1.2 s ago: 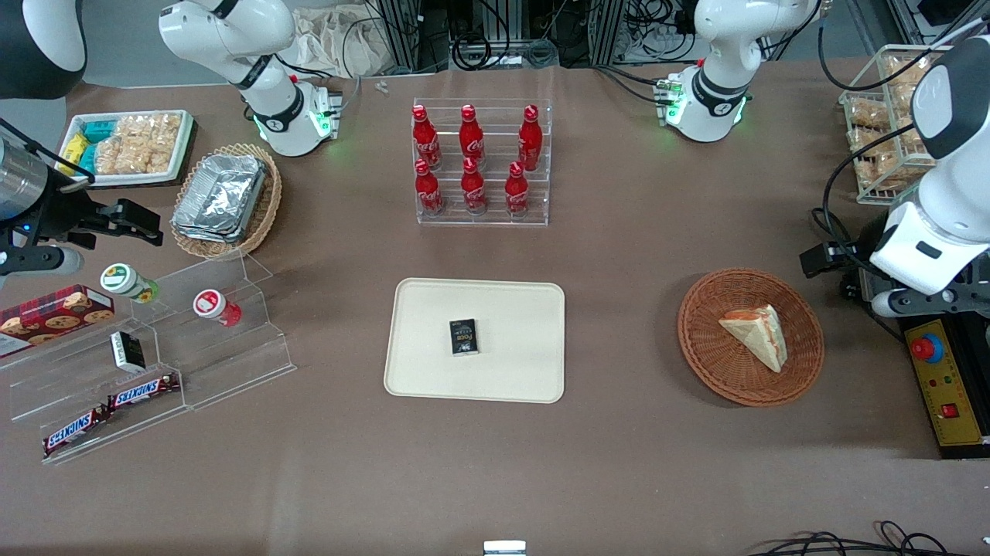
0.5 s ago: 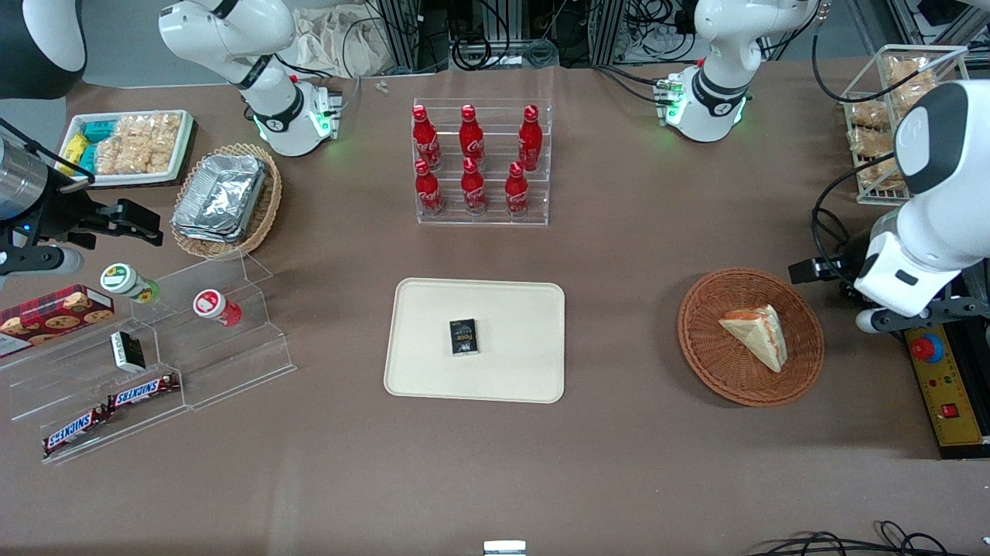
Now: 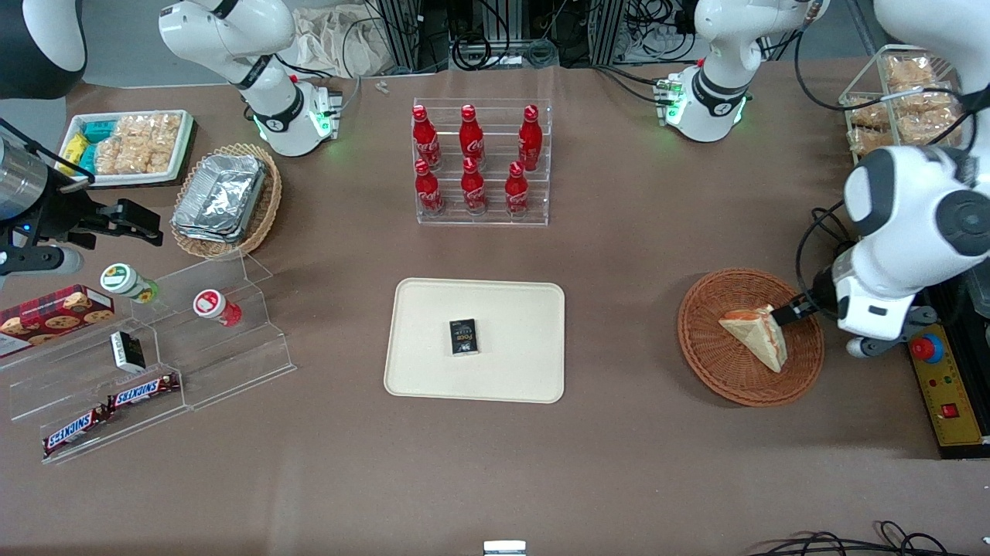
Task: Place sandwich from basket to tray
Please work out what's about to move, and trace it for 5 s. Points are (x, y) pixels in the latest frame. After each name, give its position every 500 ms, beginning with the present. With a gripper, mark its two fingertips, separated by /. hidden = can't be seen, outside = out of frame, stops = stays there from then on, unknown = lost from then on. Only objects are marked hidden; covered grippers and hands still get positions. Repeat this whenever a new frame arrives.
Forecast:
triangular sandwich: (758, 335) (758, 335) (758, 335) (757, 337) (749, 337) (730, 320) hidden hidden hidden hidden (540, 330)
gripper: (780, 326)/(819, 303) (757, 342)/(788, 316) (754, 345)/(782, 318) (748, 351)/(760, 334) (766, 343)/(775, 332) (762, 319)/(772, 313) (624, 300)/(635, 297) (576, 318)/(585, 316) (536, 321)/(544, 320) (526, 332)/(549, 330) (549, 323)/(597, 312)

